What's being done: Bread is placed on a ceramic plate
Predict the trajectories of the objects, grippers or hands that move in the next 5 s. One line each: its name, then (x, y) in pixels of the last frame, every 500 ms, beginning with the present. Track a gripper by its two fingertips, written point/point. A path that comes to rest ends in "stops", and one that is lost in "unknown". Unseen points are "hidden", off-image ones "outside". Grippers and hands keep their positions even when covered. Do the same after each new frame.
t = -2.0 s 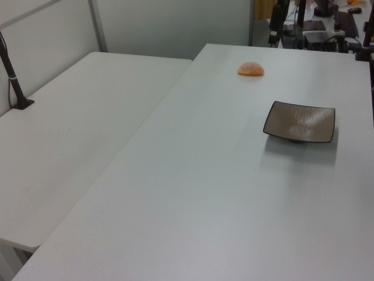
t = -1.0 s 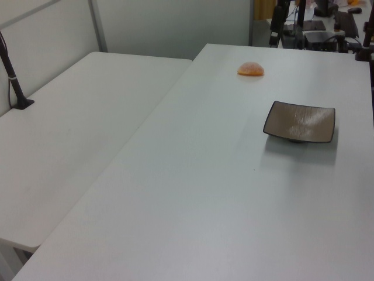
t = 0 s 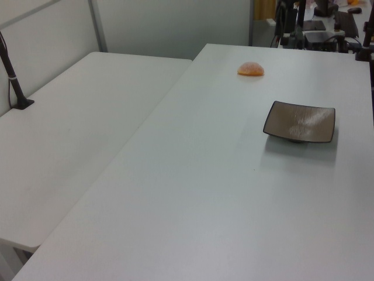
orange bread piece: (251, 69) (251, 69) (251, 69) (251, 69) (251, 69) (251, 69) (251, 69) (250, 69) (250, 66) (248, 56) (247, 40)
gripper: (272, 40)/(278, 50) (274, 40)/(282, 49) (260, 36)/(263, 47) (252, 35)/(250, 49) (250, 42)/(247, 57) (248, 53)/(244, 67) (248, 60)/(244, 74) (247, 67)/(244, 76) (245, 70)/(244, 72) (242, 58)/(241, 61) (241, 41)/(240, 43)

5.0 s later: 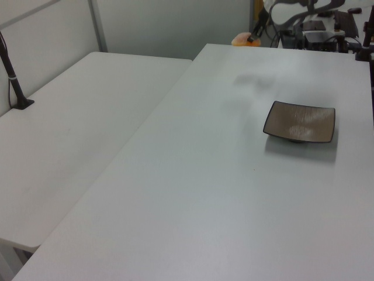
orange bread piece: (246, 40) (257, 36) (278, 37) (298, 53) (307, 79) (303, 102) (302, 117) (297, 119) (300, 123) stops
gripper: (241, 42)/(240, 45) (253, 38)/(252, 41) (275, 37)/(275, 40) (295, 52)/(296, 54) (303, 77)/(305, 80) (299, 99)/(301, 103) (300, 114)/(301, 118) (295, 116)/(296, 121) (297, 114)/(297, 124) (296, 109)/(297, 124) (288, 77)/(287, 91)

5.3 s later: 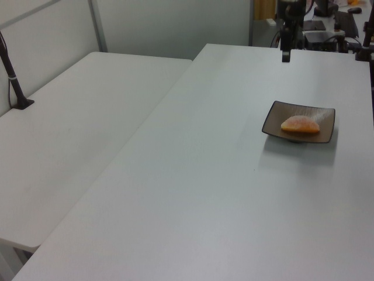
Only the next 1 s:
gripper: (286, 54)/(282, 67) (284, 43)/(279, 52) (273, 37)/(270, 46)

